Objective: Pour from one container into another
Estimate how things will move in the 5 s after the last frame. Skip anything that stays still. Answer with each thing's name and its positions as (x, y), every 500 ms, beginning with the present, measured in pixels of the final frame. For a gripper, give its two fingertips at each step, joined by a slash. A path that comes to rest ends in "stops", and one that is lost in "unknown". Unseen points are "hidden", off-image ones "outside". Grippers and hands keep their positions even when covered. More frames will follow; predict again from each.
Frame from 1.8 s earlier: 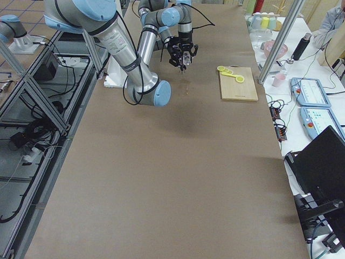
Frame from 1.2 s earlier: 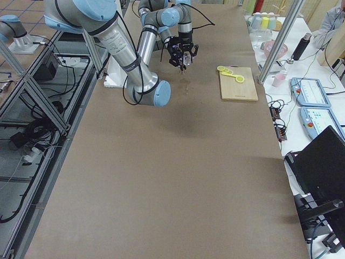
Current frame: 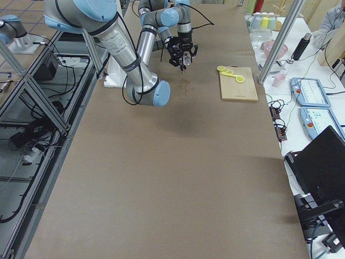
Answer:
small clear glass: (187, 58) (186, 56) (184, 54) (187, 53) (193, 57) (202, 66) (211, 75) hidden hidden hidden hidden
steel jigger: (183, 66) (183, 66) (183, 66) (186, 64) (191, 60) (197, 53) (203, 47) (207, 44) (208, 42) stops
robot's left gripper: (185, 69)/(183, 70) (185, 69)/(183, 70) (186, 69)/(183, 70) (189, 67)/(186, 68) (196, 62)/(193, 64) (202, 54)/(200, 55) (206, 51)/(204, 52) (210, 47)/(208, 49) (213, 41)/(211, 43) (211, 39)/(209, 40) (213, 41)/(211, 43)
robot's right gripper: (184, 64)/(191, 63) (183, 62)/(190, 61) (180, 59)/(188, 58) (183, 57)/(191, 57) (189, 60)/(197, 59) (197, 64)/(205, 64) (207, 77)/(215, 78) (211, 95)/(219, 95) (210, 106)/(218, 107) (207, 108)/(215, 110) (204, 110)/(212, 111)

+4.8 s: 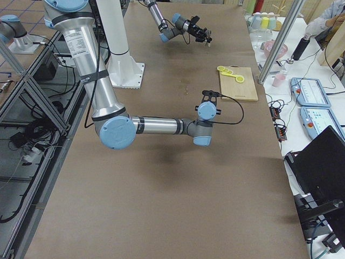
steel jigger: (208, 39) (210, 42) (212, 45) (212, 46) (211, 48) (211, 49) stops
robot's left gripper: (212, 40)/(210, 42) (215, 43)/(213, 45) (215, 47)/(214, 48) (215, 50)/(214, 51) (215, 50)/(214, 52) (214, 50)/(213, 52) stops
robot's right gripper: (205, 109)/(212, 110) (201, 113)/(209, 114) (195, 116)/(202, 117) (193, 119)/(200, 119) (192, 121)/(199, 121) (192, 120)/(200, 120) (189, 120)/(203, 120) (189, 117)/(203, 118) (190, 113)/(204, 115) (193, 109)/(207, 111) (198, 106)/(213, 110)

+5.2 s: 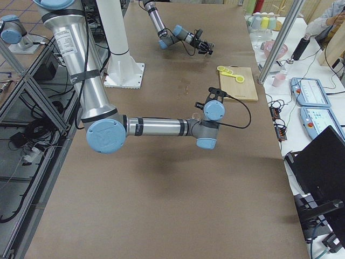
robot's left gripper: (212, 52)/(212, 54) (212, 53)/(211, 55) (211, 54)/(210, 56) (210, 55)/(209, 56) (210, 54)/(209, 56) (210, 53)/(208, 57) (210, 52)/(208, 56) (209, 48)/(205, 55) (207, 42)/(203, 49) (204, 32)/(199, 38) (202, 21)/(198, 29)
robot's right gripper: (201, 106)/(216, 111) (208, 112)/(222, 120) (216, 119)/(228, 130) (215, 128)/(225, 142) (207, 149)/(214, 164) (194, 165)/(197, 182) (184, 168)/(185, 187) (179, 169)/(180, 187) (181, 170)/(180, 189) (184, 169)/(185, 188) (184, 168)/(185, 187)

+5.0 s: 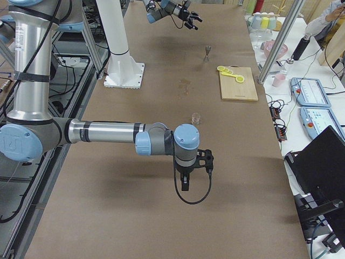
robot's left gripper: (202, 21)/(198, 29) (200, 20)/(196, 28) (196, 20)/(192, 25) (191, 15)/(189, 18) (191, 7)/(190, 10) outside/(188, 2) outside stops

